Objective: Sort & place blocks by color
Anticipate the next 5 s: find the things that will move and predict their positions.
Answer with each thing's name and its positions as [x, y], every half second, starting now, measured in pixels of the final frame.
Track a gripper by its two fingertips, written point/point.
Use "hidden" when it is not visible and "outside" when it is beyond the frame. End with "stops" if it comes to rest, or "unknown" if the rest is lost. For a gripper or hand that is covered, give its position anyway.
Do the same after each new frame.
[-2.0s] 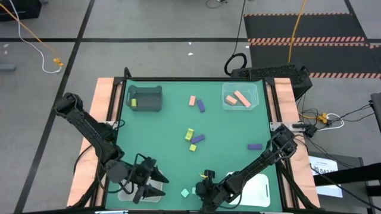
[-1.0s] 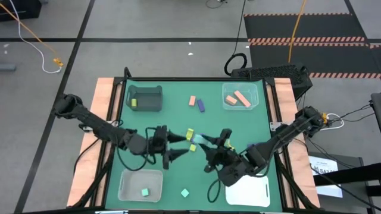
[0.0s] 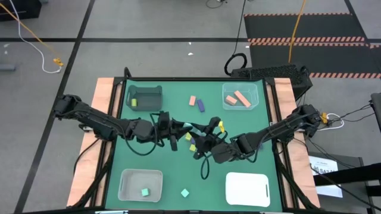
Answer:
long mint green block: [191, 128] [190, 130] [186, 142] [168, 183] [154, 182] [141, 181] [152, 187] stops
robot's left gripper: [191, 125]/[192, 128] [191, 127]/[192, 129] [191, 137]/[191, 140] [166, 186]/[165, 189] [144, 180]/[145, 181] [139, 178]/[142, 180] [141, 189]/[145, 193] [151, 185]/[154, 191] [153, 183]/[156, 189] stops
robot's right gripper: [189, 128]/[191, 123] [191, 136]/[197, 124] [211, 151]/[217, 139] [215, 153]/[221, 142] [208, 154]/[212, 143] [206, 146]/[209, 135] [203, 140]/[204, 128] [199, 139]/[200, 129] [197, 141]/[198, 131] [196, 141]/[195, 131] [194, 139]/[193, 129]

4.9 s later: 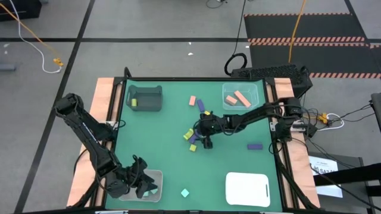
long purple block: [195, 137] [193, 137] [193, 137] [195, 136] [195, 136] [203, 158] [221, 184] [238, 193] [244, 192] [242, 197] [242, 197]
robot's left gripper: [154, 181]/[157, 187] [154, 182]/[157, 187] [154, 182]/[157, 187] [156, 180]/[158, 186] [165, 165]/[167, 174] [174, 157]/[176, 167] [174, 157]/[176, 166] [175, 152]/[178, 161] [176, 149]/[179, 158] stops
robot's right gripper: [194, 139]/[193, 129] [194, 142]/[193, 133] [195, 141]/[194, 136] [196, 138]/[196, 135] [196, 139]/[196, 134] [204, 161]/[203, 156] [224, 189]/[224, 186] [243, 194]/[245, 192] [249, 196]/[252, 190] [236, 170]/[236, 162] [245, 150]/[248, 143]

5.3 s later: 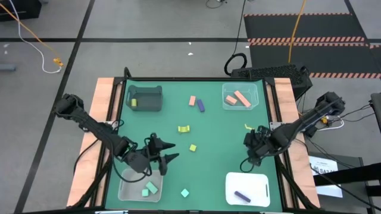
long purple block: hidden hidden hidden hidden [217, 136] [213, 138] [227, 172] [245, 184] [243, 188] stops
robot's left gripper: [176, 145]/[179, 154] [176, 142]/[180, 150] [176, 142]/[180, 150] [176, 142]/[180, 150] [176, 142]/[180, 150] [177, 142]/[181, 150] [176, 144]/[180, 152] [175, 141]/[179, 149] [176, 136]/[180, 144] [185, 135]/[189, 144] [183, 123]/[186, 131]
robot's right gripper: [250, 150]/[253, 142] [255, 150]/[257, 142] [254, 149]/[256, 141] [252, 146]/[253, 144] [210, 135]/[211, 132] [209, 137]/[209, 134] [224, 174]/[224, 172] [246, 188]/[247, 186] [245, 192]/[249, 185] [239, 191]/[233, 181] [228, 169]/[229, 160]

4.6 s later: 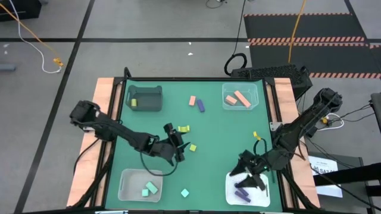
yellow arch block: [184, 129] [184, 129] [184, 129] [185, 130] [185, 132] [186, 133] [193, 137] [196, 148] [189, 142] hidden hidden
robot's left gripper: [186, 133]/[189, 142] [182, 122]/[185, 130] [182, 125]/[186, 132] [183, 127]/[186, 131] [180, 127]/[183, 138] [181, 132]/[183, 136] [192, 133]/[193, 138] [196, 150]/[195, 157] [192, 144]/[193, 150] [166, 114]/[170, 117] [153, 99]/[158, 100]
robot's right gripper: [236, 187]/[230, 176] [227, 168]/[228, 158] [225, 163]/[226, 153] [225, 163]/[226, 153] [224, 163]/[225, 153] [224, 163]/[225, 153] [223, 161]/[224, 151] [220, 154]/[222, 143] [220, 154]/[222, 143] [219, 149]/[222, 138] [208, 143]/[212, 131]

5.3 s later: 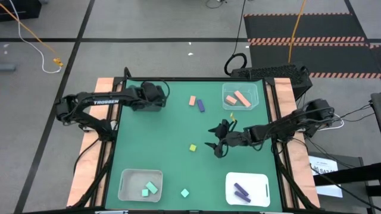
small yellow cube: [193, 147] [193, 147] [193, 147] [193, 145] [193, 145] [196, 128] [196, 131] [197, 133] [196, 130] [195, 127] [195, 123]
robot's left gripper: [149, 96]/[156, 97] [155, 98]/[163, 101] [169, 114]/[175, 119] [173, 132]/[177, 139] [173, 137]/[177, 144] [179, 137]/[184, 144] [188, 128]/[192, 135] [191, 125]/[195, 132] [193, 127]/[196, 133] [195, 127]/[195, 128] [196, 123]/[197, 125]
robot's right gripper: [204, 142]/[208, 131] [198, 146]/[201, 134] [191, 151]/[193, 139] [190, 149]/[191, 143] [190, 148]/[190, 144] [192, 131]/[192, 126] [194, 133]/[194, 128] [194, 134]/[193, 129] [193, 132]/[193, 127] [193, 131]/[194, 123] [206, 129]/[211, 116]

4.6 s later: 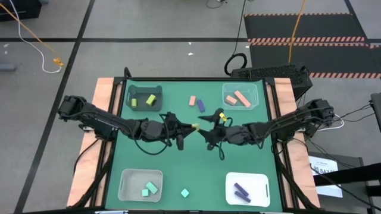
long purple block: [201, 106] [201, 106] [201, 106] [201, 106] [201, 106] [201, 106] hidden hidden hidden hidden [196, 97]
small yellow cube: [195, 127] [195, 123] [190, 113] hidden hidden hidden hidden hidden hidden hidden hidden
robot's left gripper: [195, 127]/[195, 128] [196, 122]/[196, 124] [192, 114]/[193, 116] [165, 101]/[167, 102] [149, 96]/[151, 97] [145, 95]/[151, 97] [144, 96]/[151, 98] [145, 97]/[152, 100] [146, 99]/[154, 102] [148, 101]/[155, 104] [156, 105]/[162, 108]
robot's right gripper: [196, 128]/[198, 117] [207, 132]/[212, 119] [204, 140]/[209, 127] [203, 127]/[209, 116] [200, 117]/[207, 108] [195, 114]/[203, 106] [195, 108]/[205, 103] [198, 109]/[206, 104] [199, 111]/[205, 107] [201, 113]/[204, 111] [198, 103]/[200, 100]

